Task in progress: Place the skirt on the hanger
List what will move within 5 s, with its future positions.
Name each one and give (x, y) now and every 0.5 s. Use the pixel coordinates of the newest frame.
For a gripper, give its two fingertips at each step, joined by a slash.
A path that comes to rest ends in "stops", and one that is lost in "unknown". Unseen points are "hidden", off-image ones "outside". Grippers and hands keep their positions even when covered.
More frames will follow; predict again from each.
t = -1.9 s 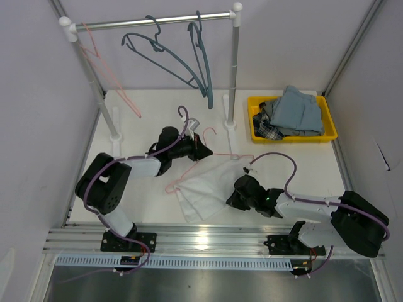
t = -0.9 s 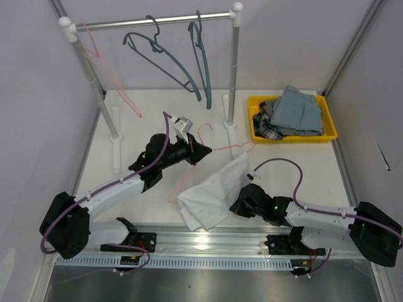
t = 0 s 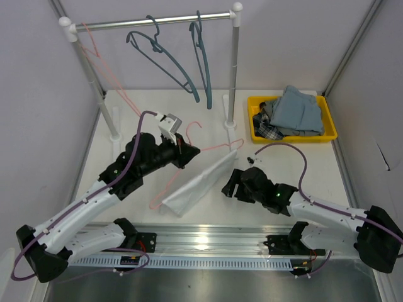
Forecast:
white skirt: (200, 186) (179, 188) (174, 173) (172, 156) (162, 153) (151, 159) (147, 156) (143, 135) (135, 106) (139, 98) (137, 98)
pink wire hanger: (194, 161) (171, 162) (166, 145) (163, 127) (153, 124) (139, 131) (132, 127) (129, 106) (124, 77) (126, 67) (127, 66)
robot's left gripper: (199, 150)/(199, 150) (176, 150)/(176, 150) (157, 135)/(157, 135) (163, 107)/(163, 107) (149, 102)/(149, 102) (131, 111)/(132, 110) (127, 113)/(127, 113) (126, 84)/(126, 84) (120, 58)/(120, 58) (124, 47)/(124, 47) (124, 49)/(124, 49)
robot's right gripper: (223, 190)/(237, 194) (238, 163)/(252, 169) (236, 161)/(249, 166) (233, 157)/(246, 162) (232, 158)/(245, 162) (232, 160)/(245, 164) (231, 162)/(244, 166) (233, 158)/(245, 161) (232, 150)/(244, 153) (233, 147)/(245, 149) (232, 145)/(244, 147)

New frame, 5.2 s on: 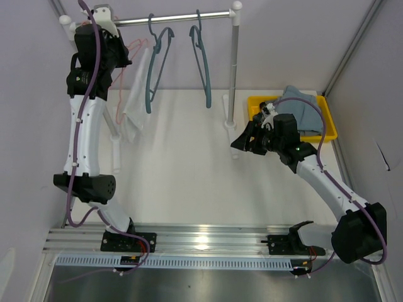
blue denim skirt: (296, 113) (296, 113) (296, 113) (296, 113) (296, 113) (296, 114) (297, 112) (303, 87) (286, 102) (246, 142) (244, 164)
teal plastic hanger: (201, 58) (201, 58) (198, 58) (198, 58) (196, 56) (195, 54) (196, 52) (196, 52) (196, 53) stops
robot's left gripper: (126, 50)/(126, 50) (124, 54)/(133, 53) (113, 56)/(130, 55) (108, 59)/(128, 59) (119, 63)/(138, 67) (137, 70)/(154, 79) (168, 78)/(182, 88) (194, 89)/(204, 98) (209, 102)/(215, 109) (214, 135)/(216, 137) (207, 139)/(217, 144)
robot's right gripper: (232, 144)/(243, 147) (235, 144)/(246, 147) (250, 136)/(262, 142) (286, 101)/(297, 112) (283, 92)/(296, 100) (284, 98)/(295, 103) (298, 93)/(299, 93) (323, 53)/(324, 53) (310, 43)/(311, 43) (247, 112)/(248, 112) (245, 128)/(246, 128)

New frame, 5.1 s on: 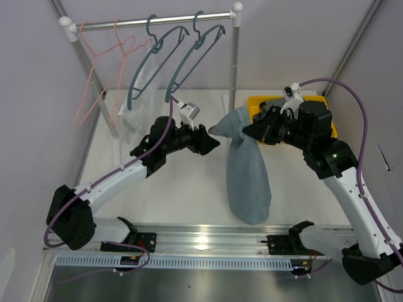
blue denim skirt: (246, 167) (247, 167) (247, 165) (242, 151) (228, 138) (224, 179) (226, 180) (226, 180) (232, 173) (217, 138) (214, 174)
robot's left gripper: (209, 137)/(220, 143) (216, 131)/(224, 139) (218, 133)/(218, 133) (214, 109)/(214, 109) (204, 131)/(204, 131) (196, 199)/(196, 199) (194, 203)/(194, 203) (192, 205)/(192, 205) (197, 181)/(197, 181) (188, 120)/(188, 120) (182, 200)/(185, 200)
robot's right gripper: (245, 129)/(245, 129) (244, 130)/(244, 130) (246, 126)/(247, 126) (249, 114)/(250, 114) (239, 143)/(240, 143) (233, 189)/(248, 192) (232, 170)/(247, 172) (221, 185)/(228, 184) (236, 155)/(236, 155) (243, 101)/(243, 101) (248, 196)/(254, 198)

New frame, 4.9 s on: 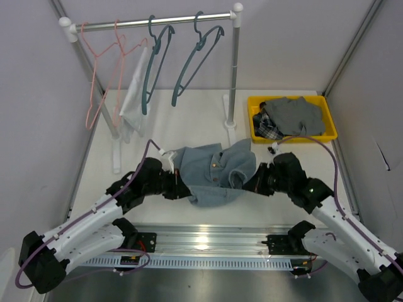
blue denim skirt: (214, 172) (215, 179) (216, 184) (216, 185) (220, 184) (222, 185) (220, 177) (215, 147) (215, 129) (215, 128) (219, 160)
robot's left gripper: (190, 192)/(190, 192) (176, 200)/(187, 200) (175, 203)/(187, 203) (178, 216)/(190, 215) (180, 217)/(193, 215) (188, 220)/(198, 217) (198, 217)/(198, 217) (173, 128)/(173, 128) (167, 104)/(167, 104) (165, 106)/(165, 106) (159, 135)/(159, 135)
robot's right gripper: (245, 186)/(245, 186) (256, 189)/(269, 193) (252, 195)/(265, 198) (252, 205)/(261, 207) (263, 196)/(263, 196) (266, 198)/(266, 198) (263, 194)/(263, 194) (276, 121)/(276, 121) (276, 83)/(276, 83) (273, 92)/(273, 92) (286, 114)/(286, 114)

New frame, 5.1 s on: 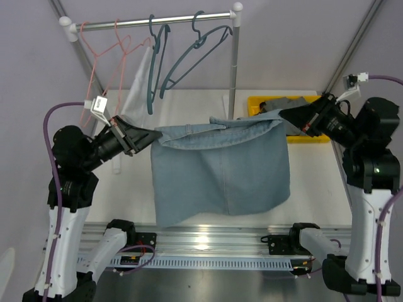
blue denim skirt: (220, 167) (219, 155) (218, 151) (217, 167) (217, 176) (218, 173) (218, 167) (217, 175) (217, 179) stops
teal plastic hanger: (157, 60) (156, 61) (157, 61) (160, 61) (162, 60) (163, 60) (164, 59) (164, 59) (166, 59) (169, 60) (168, 61)
teal plastic hanger: (195, 55) (196, 55) (196, 56) (197, 56) (198, 57) (198, 59) (200, 58) (203, 58) (203, 57) stops
robot's left gripper: (161, 131)/(161, 131) (177, 129)/(177, 129) (176, 132)/(176, 132) (176, 180)/(176, 180) (176, 192)/(176, 192) (176, 193)/(176, 193) (175, 153)/(175, 153) (171, 190)/(177, 185) (174, 157)/(183, 159) (129, 93)/(142, 94) (99, 72)/(115, 64)
robot's right gripper: (283, 110)/(283, 110) (264, 115)/(264, 115) (265, 120)/(265, 120) (262, 173)/(262, 173) (259, 191)/(259, 191) (260, 190)/(260, 190) (267, 150)/(267, 150) (261, 187)/(264, 191) (262, 174)/(271, 185) (263, 170)/(273, 181) (261, 168)/(270, 178)

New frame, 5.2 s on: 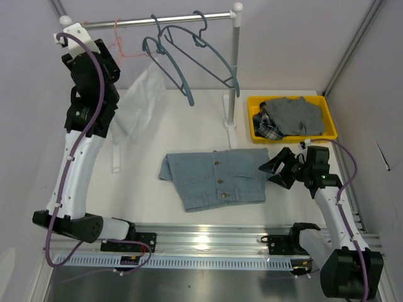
white skirt: (139, 106) (139, 98) (144, 93) (145, 99) (145, 96) (147, 100) (144, 97) (144, 94) (142, 97) (146, 95) (152, 98)
pink wire hanger: (125, 75) (126, 70) (130, 67) (134, 72) (137, 69) (139, 69) (135, 71) (131, 71) (128, 71) (132, 68) (138, 70)
pink wire hanger: (101, 73) (105, 71) (110, 71) (109, 72) (107, 72) (109, 72) (110, 72) (109, 72) (107, 72) (108, 72) (110, 71)
robot's left gripper: (85, 64)/(102, 55) (79, 67)/(94, 60) (94, 69)/(106, 64) (93, 74)/(105, 69) (93, 70)/(105, 64) (104, 68)/(117, 62) (100, 66)/(110, 60) (99, 58)/(106, 54) (98, 55)/(107, 50) (105, 58)/(108, 56) (105, 56)/(105, 56)

